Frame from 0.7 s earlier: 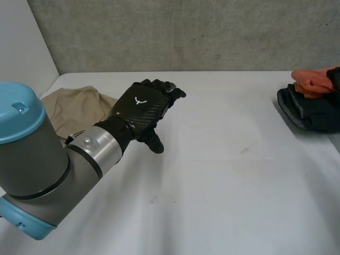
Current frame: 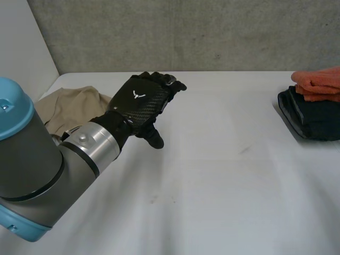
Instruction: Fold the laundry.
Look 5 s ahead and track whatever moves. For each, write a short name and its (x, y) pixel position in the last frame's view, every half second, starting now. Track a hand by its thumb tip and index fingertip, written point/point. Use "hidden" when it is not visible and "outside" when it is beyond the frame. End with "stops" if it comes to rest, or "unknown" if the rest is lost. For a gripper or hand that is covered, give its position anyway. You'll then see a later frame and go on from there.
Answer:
khaki shorts: (64, 127) (64, 127) (64, 127) (73, 125) (116, 118) (154, 136) (191, 154) (197, 149) (216, 140) (210, 157) (215, 132)
left robot hand: (159, 146)/(185, 88) (105, 109)/(114, 51) (61, 92)/(59, 40) (73, 132)/(84, 106) (140, 98)/(148, 77) (126, 130)/(138, 101) (112, 161)/(128, 125) (114, 148)/(122, 133) (108, 139)/(117, 118) (123, 171)/(134, 135) (137, 118)/(145, 95)
right robot hand: outside outside (232, 105)/(218, 46) (229, 159)/(213, 111) (240, 154)/(228, 105) (215, 183)/(204, 133) (190, 212)/(179, 160) (206, 189)/(196, 157) (273, 111)/(258, 84) (261, 160)/(240, 126) (261, 113)/(248, 84)

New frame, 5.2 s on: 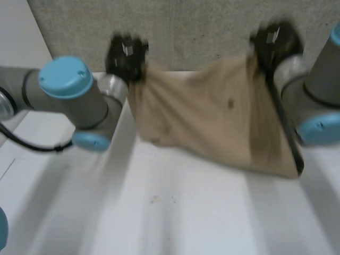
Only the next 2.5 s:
khaki shorts: (218, 114) (207, 66) (201, 124) (200, 136) (200, 133) (198, 172)
left robot hand: (138, 80)/(145, 63) (130, 89)/(138, 69) (128, 153)/(142, 120) (126, 167)/(137, 135) (132, 168)/(137, 152) (120, 226)/(130, 211)
right robot hand: (263, 69)/(253, 48) (256, 45)/(244, 19) (261, 138)/(248, 101) (257, 185)/(246, 145) (259, 171)/(250, 150) (277, 219)/(261, 200)

